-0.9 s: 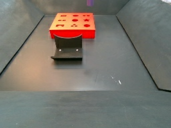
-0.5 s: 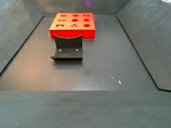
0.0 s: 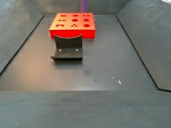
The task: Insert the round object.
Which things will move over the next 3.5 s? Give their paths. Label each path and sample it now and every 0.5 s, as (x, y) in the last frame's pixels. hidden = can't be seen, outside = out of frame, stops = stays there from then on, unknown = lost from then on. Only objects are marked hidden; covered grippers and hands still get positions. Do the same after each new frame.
purple cylinder peg: (84, 6) (80, 7) (76, 9) (72, 10) (74, 10) (75, 10) stops

